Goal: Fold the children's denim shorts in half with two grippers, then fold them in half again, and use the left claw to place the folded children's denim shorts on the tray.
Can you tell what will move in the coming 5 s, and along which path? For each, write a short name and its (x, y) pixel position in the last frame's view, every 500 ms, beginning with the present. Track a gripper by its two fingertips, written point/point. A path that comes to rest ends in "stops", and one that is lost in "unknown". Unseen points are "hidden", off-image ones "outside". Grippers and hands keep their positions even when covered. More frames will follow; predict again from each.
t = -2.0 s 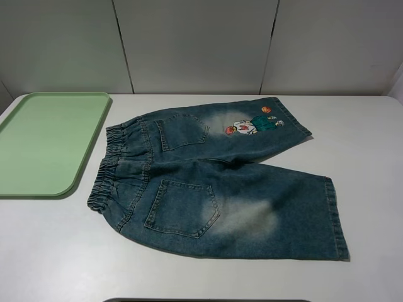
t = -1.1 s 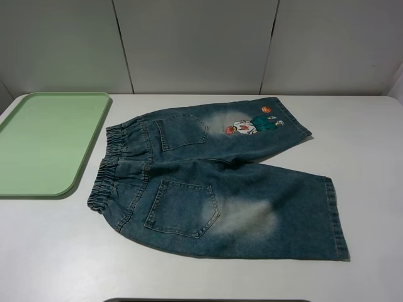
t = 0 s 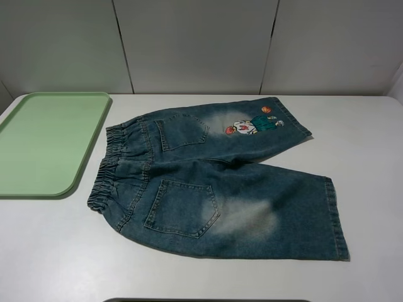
left gripper: outside outside (25, 218)/(3, 167) (68, 232)/(65, 169) (85, 223)/(90, 168) (102, 217)/(112, 171) (106, 220)/(119, 178) (108, 224)/(122, 184) (109, 229)/(126, 191) stops
right gripper: outside outside (304, 181)/(332, 135) (277, 212)/(294, 166) (318, 234)/(320, 182) (339, 257)/(334, 202) (338, 265)/(332, 209) (334, 270)/(328, 213) (331, 275)/(324, 218) (322, 273)/(315, 218) (319, 279)/(309, 223)

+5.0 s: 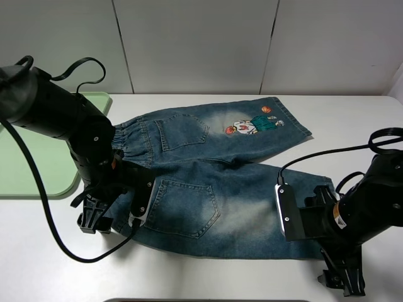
children's denim shorts: (215, 182) (216, 183) (217, 184) (217, 184) (217, 183) (217, 180) (217, 172) (220, 164) (222, 155) (225, 149) (223, 141)
left gripper: (109, 229)/(126, 191) (110, 228)/(126, 192) (114, 219)/(124, 197) (118, 209)/(122, 203) (118, 209)/(122, 203) (116, 201)/(119, 195) (114, 191)/(116, 186) (114, 191)/(116, 185) (113, 191)/(116, 185) (116, 186)/(118, 181) (120, 171)/(120, 165)
right gripper: (319, 279)/(309, 223) (319, 277)/(308, 227) (316, 265)/(310, 238) (312, 253)/(310, 246) (312, 252)/(310, 246) (316, 248)/(315, 242) (321, 225)/(320, 219) (319, 187)/(318, 181) (317, 148)/(315, 142) (318, 125)/(317, 120) (313, 104)/(313, 99)

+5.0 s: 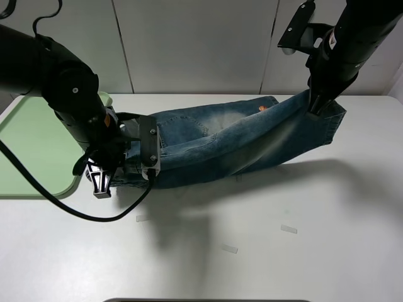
children's denim shorts: (223, 141) (219, 142) (220, 138) (218, 135) (213, 132) (209, 131) (207, 131) (204, 133) (203, 134) stops
left gripper: (120, 171)/(120, 165) (114, 160)/(114, 155) (111, 148)/(111, 143) (115, 138)/(114, 133) (117, 135)/(116, 130) (116, 132)/(115, 127) (115, 131)/(114, 125) (111, 135)/(110, 121) (109, 136)/(107, 118) (107, 136)/(103, 117) (105, 136)/(100, 115)
right gripper: (313, 104)/(313, 99) (299, 104)/(299, 99) (299, 100)/(299, 95) (297, 100)/(297, 95) (289, 98)/(290, 93) (285, 99)/(285, 94) (283, 99)/(283, 93) (281, 103)/(277, 91) (279, 103)/(275, 89) (277, 102)/(273, 88) (274, 100)/(272, 86)

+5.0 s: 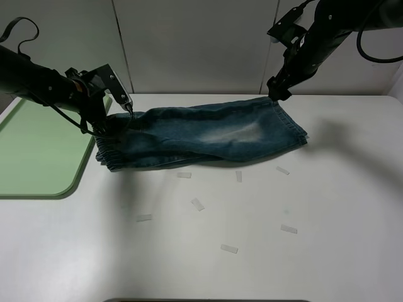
left gripper: (105, 136)/(100, 115) (98, 128)/(95, 105) (91, 120)/(91, 95) (88, 115)/(89, 90) outside outside outside outside outside outside outside
right gripper: (274, 100)/(271, 86) (271, 100)/(271, 85) (269, 99)/(271, 85) (266, 100)/(277, 85) (263, 101)/(290, 86) (261, 102)/(296, 91) (261, 103)/(296, 92) (261, 107)/(296, 97) (261, 113)/(296, 103) (264, 118)/(298, 108) (270, 122)/(301, 113)

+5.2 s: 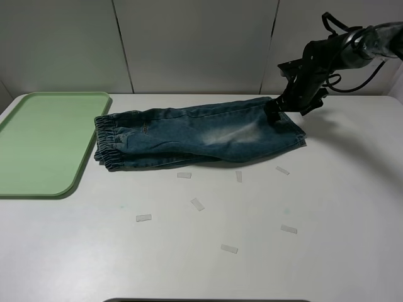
children's denim shorts: (200, 134) (200, 134) (201, 133) (208, 133) (231, 133) (266, 129) (291, 125) (302, 126) (286, 129) (264, 136) (257, 135)
right gripper: (271, 123)/(302, 115) (273, 123)/(302, 115) (276, 121)/(285, 119) (282, 122)/(288, 120) (305, 114)/(311, 113) (339, 93)/(345, 91) (358, 76)/(364, 74) (356, 71)/(362, 70) (308, 80)/(315, 79) (261, 100)/(268, 99) (235, 106)/(252, 103)

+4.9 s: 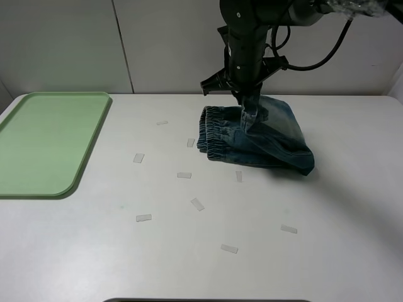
right gripper: (244, 106)/(253, 105) (207, 107)/(250, 98) (233, 103)/(278, 87) (256, 115)/(297, 99) (256, 127)/(294, 113) (234, 120)/(271, 110) (208, 95)/(246, 86) (214, 92)/(255, 80) (267, 115)/(318, 96) (334, 152)/(380, 130) (382, 187)/(402, 170)

